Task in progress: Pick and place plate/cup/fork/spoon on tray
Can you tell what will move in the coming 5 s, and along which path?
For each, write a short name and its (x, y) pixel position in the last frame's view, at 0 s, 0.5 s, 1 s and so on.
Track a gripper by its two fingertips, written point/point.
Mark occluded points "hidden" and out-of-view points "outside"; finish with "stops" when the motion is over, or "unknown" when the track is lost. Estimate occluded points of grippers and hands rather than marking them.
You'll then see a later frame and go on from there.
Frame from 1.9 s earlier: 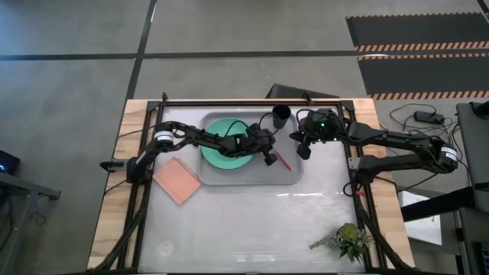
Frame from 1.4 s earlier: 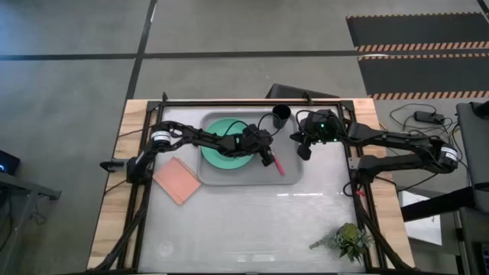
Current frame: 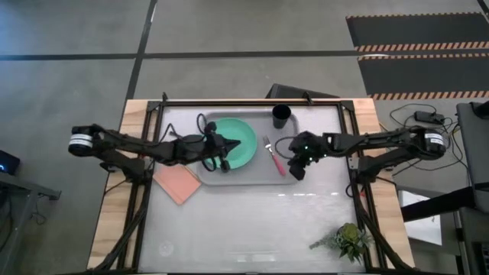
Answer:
red-handled fork: (274, 156) (272, 155) (269, 154) (269, 154) (269, 154) (267, 153) stops
robot's left gripper: (240, 142)/(240, 142) (238, 143)/(238, 143) (237, 144)/(237, 144) (215, 158)/(215, 158) (185, 164)/(185, 164) (185, 166)/(185, 166) (186, 166)/(186, 166) (187, 165)/(187, 165) (187, 164)/(187, 164) (188, 159)/(188, 159) (190, 151)/(190, 151)
robot's right gripper: (287, 164)/(287, 164) (283, 171)/(283, 171) (274, 168)/(274, 168) (274, 168)/(274, 168) (274, 167)/(274, 167) (271, 165)/(271, 165) (275, 165)/(275, 165) (267, 168)/(267, 168) (266, 169)/(266, 169) (282, 168)/(282, 167) (287, 158)/(288, 158)

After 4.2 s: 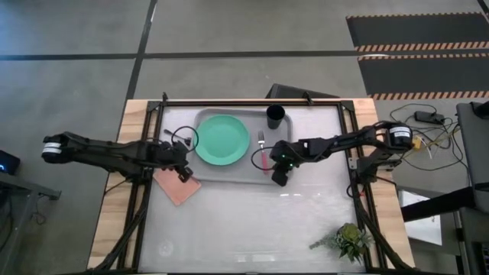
robot's left gripper: (188, 163)/(188, 163) (188, 156)/(188, 156) (195, 148)/(195, 148) (210, 136)/(210, 136) (210, 130)/(210, 130) (210, 131)/(210, 131) (210, 131)/(210, 131) (210, 131)/(210, 131) (207, 129)/(207, 129) (196, 132)/(196, 132) (182, 140)/(182, 140)
robot's right gripper: (271, 169)/(271, 169) (285, 165)/(285, 164) (288, 156)/(288, 156) (273, 157)/(274, 157) (269, 156)/(269, 156) (269, 162)/(269, 162) (265, 161)/(265, 160) (267, 158)/(267, 158) (261, 158)/(261, 158) (262, 146)/(262, 146) (265, 142)/(265, 142)

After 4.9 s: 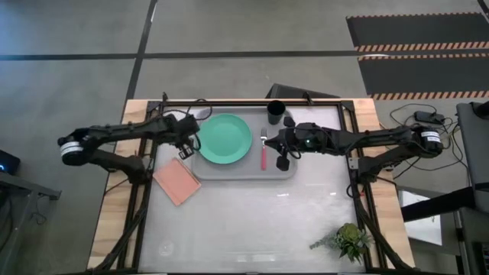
black spoon: hidden hidden hidden hidden hidden hidden (175, 137) (175, 137) (175, 137) (174, 136) (177, 126)
robot's left gripper: (183, 138)/(183, 138) (179, 138)/(181, 141) (181, 136)/(183, 142) (181, 134)/(183, 141) (182, 139)/(183, 143) (180, 134)/(180, 134) (183, 132)/(183, 132) (180, 133)/(181, 134) (177, 131)/(182, 136) (180, 132)/(182, 134) (178, 120)/(178, 120)
robot's right gripper: (265, 142)/(265, 142) (265, 142)/(265, 142) (265, 143)/(265, 142) (265, 143)/(265, 143) (265, 149)/(265, 149) (265, 152)/(265, 152) stops

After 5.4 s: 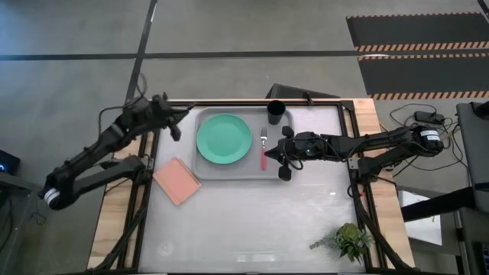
black spoon: (186, 111) (197, 124) (210, 134) (225, 140) (237, 145) (240, 145) (240, 144) (240, 144) (240, 143) (247, 143) (261, 146)
robot's left gripper: (187, 112)/(187, 112) (193, 124)/(193, 124) (211, 133)/(211, 133) (229, 140)/(229, 140) (239, 143)/(239, 143) (241, 145)/(241, 145) (241, 142)/(241, 142) (241, 142)/(241, 142) (241, 142)/(241, 142) (239, 140)/(240, 146) (228, 133)/(229, 145)
robot's right gripper: (265, 154)/(265, 153) (262, 154)/(262, 154) (261, 152)/(261, 151) (262, 147)/(262, 147) (262, 144)/(262, 143) (253, 142)/(256, 135) (243, 146)/(248, 135) (236, 144)/(239, 136) (238, 141)/(238, 141) (243, 142)/(243, 142) (263, 142)/(263, 142)

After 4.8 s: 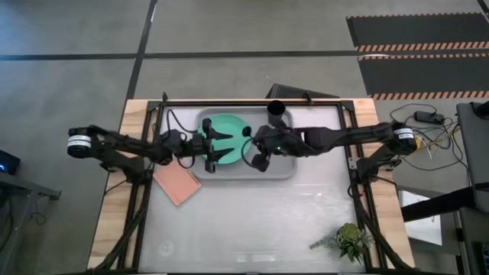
black spoon: (255, 144) (269, 150) (283, 162) (283, 148) (276, 147) (272, 150) (274, 151) stops
robot's left gripper: (234, 137)/(234, 147) (221, 131)/(223, 142) (212, 130)/(214, 141) (210, 126)/(213, 138) stops
robot's right gripper: (254, 141)/(254, 141) (268, 152)/(268, 152) (282, 163)/(282, 163) (278, 149)/(278, 149) (273, 148)/(273, 148) (269, 151)/(269, 151) (274, 153)/(274, 153) (275, 153)/(275, 153) (274, 152)/(278, 152) (275, 148)/(277, 148) (277, 146)/(277, 146)

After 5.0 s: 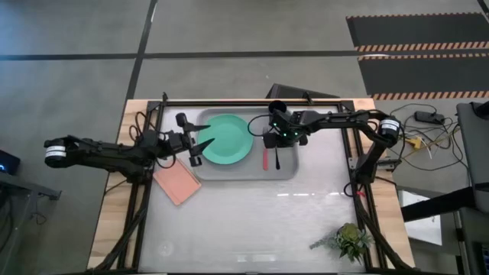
robot's right gripper: (277, 146)/(277, 146) (278, 143)/(278, 143) (277, 143)/(277, 143) (276, 141)/(276, 141) (273, 139)/(273, 139) (272, 137)/(272, 137) (272, 137)/(272, 137) (276, 140)/(276, 140) stops

